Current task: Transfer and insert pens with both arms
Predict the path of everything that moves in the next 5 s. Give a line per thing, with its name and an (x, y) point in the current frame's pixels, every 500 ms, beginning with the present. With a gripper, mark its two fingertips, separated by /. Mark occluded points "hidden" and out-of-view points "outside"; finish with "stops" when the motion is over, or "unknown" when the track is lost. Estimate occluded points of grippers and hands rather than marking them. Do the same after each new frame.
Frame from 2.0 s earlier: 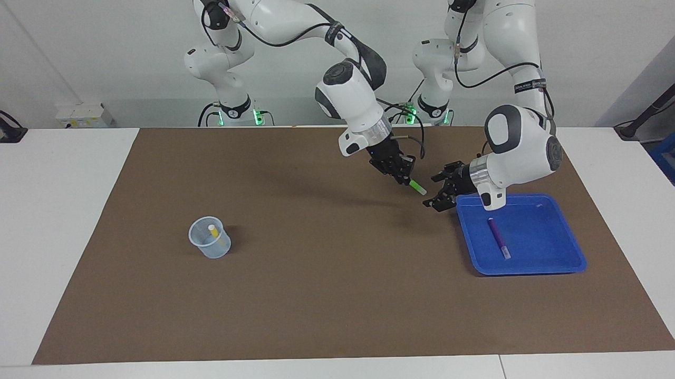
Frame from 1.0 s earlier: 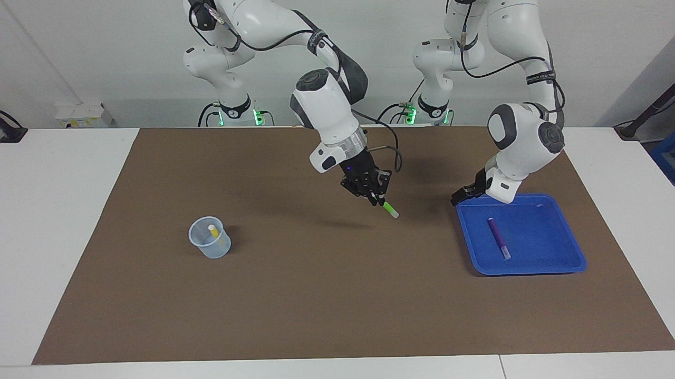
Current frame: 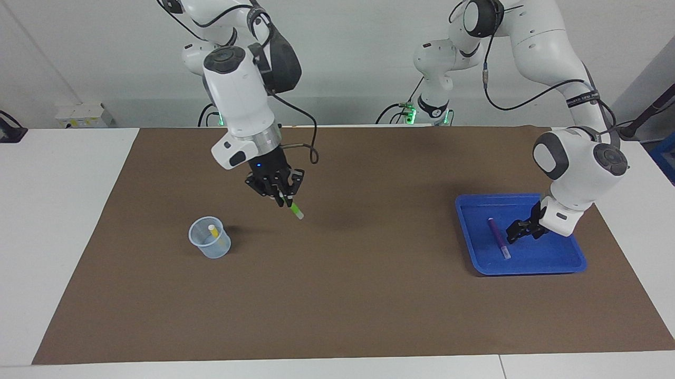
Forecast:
green pen: (291, 204) (213, 215) (196, 221) (194, 225) (195, 227) (200, 231) (208, 237) stops
purple pen: (499, 238) (499, 238) (499, 238) (499, 234) (496, 225) (478, 210) (444, 197) (415, 188) (403, 185) (397, 184) (393, 184)
robot's left gripper: (512, 242)/(535, 237) (503, 247)/(524, 243) (499, 246)/(517, 243) (504, 243)/(509, 242) (496, 230)/(501, 229) (479, 218)/(482, 216) (445, 205)/(448, 202) (409, 192)/(412, 188) (401, 192)/(403, 188) (399, 192)/(401, 187) (395, 190)/(397, 186)
robot's right gripper: (280, 205)/(286, 205) (204, 215)/(211, 214) (182, 221)/(189, 220) (180, 226)/(187, 225) (182, 221)/(190, 220) (184, 220)/(191, 219) (169, 219)/(203, 214) (176, 216)/(213, 212) (244, 199)/(277, 201) (293, 191)/(318, 196) (332, 188)/(355, 195)

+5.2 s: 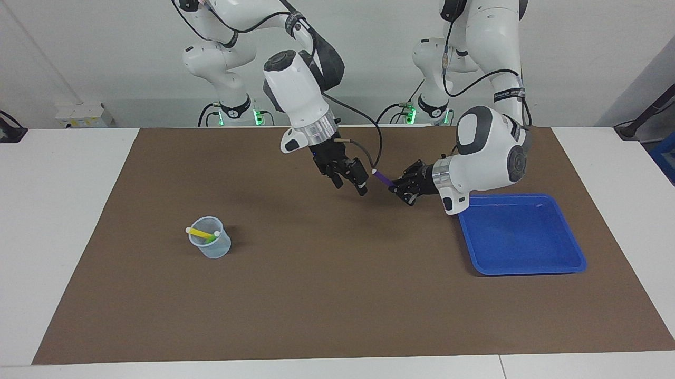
purple pen: (391, 184) (391, 185) (392, 186) (391, 187) (393, 188) (393, 188) (391, 188) (381, 192) (362, 197) (328, 199) (259, 204)
robot's left gripper: (392, 191)/(394, 186) (390, 192)/(392, 187) (390, 192)/(392, 187) (391, 193)/(392, 188) (394, 195)/(395, 191) (394, 196)/(395, 191) (391, 198)/(394, 185) (391, 203)/(398, 178) (412, 204)/(427, 184) (440, 199)/(466, 196) (467, 206)/(497, 205)
robot's right gripper: (342, 187)/(364, 194) (359, 183)/(378, 190) (368, 182)/(385, 190) (377, 181)/(392, 189) (382, 185)/(387, 188) (382, 186)/(386, 188) (382, 187)/(387, 189) (368, 194)/(373, 196) (360, 198)/(365, 200) (315, 200)/(321, 201) (249, 206)/(257, 206)

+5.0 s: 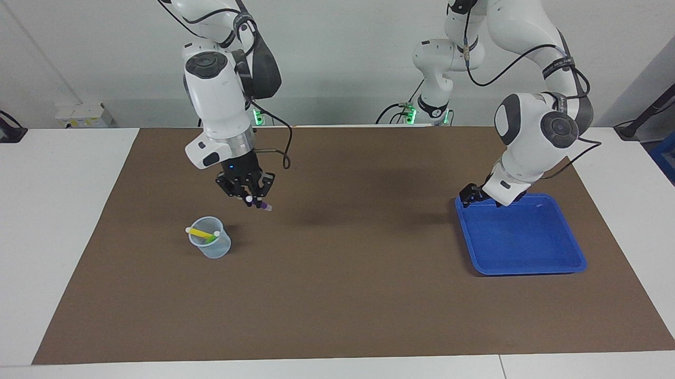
purple pen: (259, 204) (216, 211) (199, 214) (197, 217) (198, 217) (206, 230) (212, 242) stops
robot's left gripper: (467, 206)/(497, 205) (479, 207)/(511, 206) (494, 167)/(530, 166) (503, 137)/(541, 136) stops
robot's right gripper: (250, 206)/(258, 206) (206, 213)/(214, 213) (189, 216)/(198, 216) (190, 219)/(198, 219) (190, 218)/(199, 218) (187, 218)/(204, 217) (183, 217)/(207, 217) (184, 217)/(208, 216) (181, 212)/(207, 212) (179, 191)/(215, 191) (179, 169)/(216, 170)

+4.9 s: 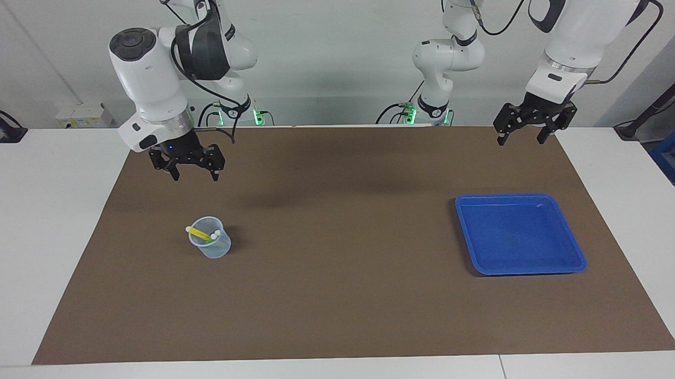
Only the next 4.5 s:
robot's right gripper: (179, 176)/(215, 177) (179, 157)/(216, 157) (171, 149)/(209, 150) (166, 138)/(205, 138) (165, 134)/(204, 135) stops

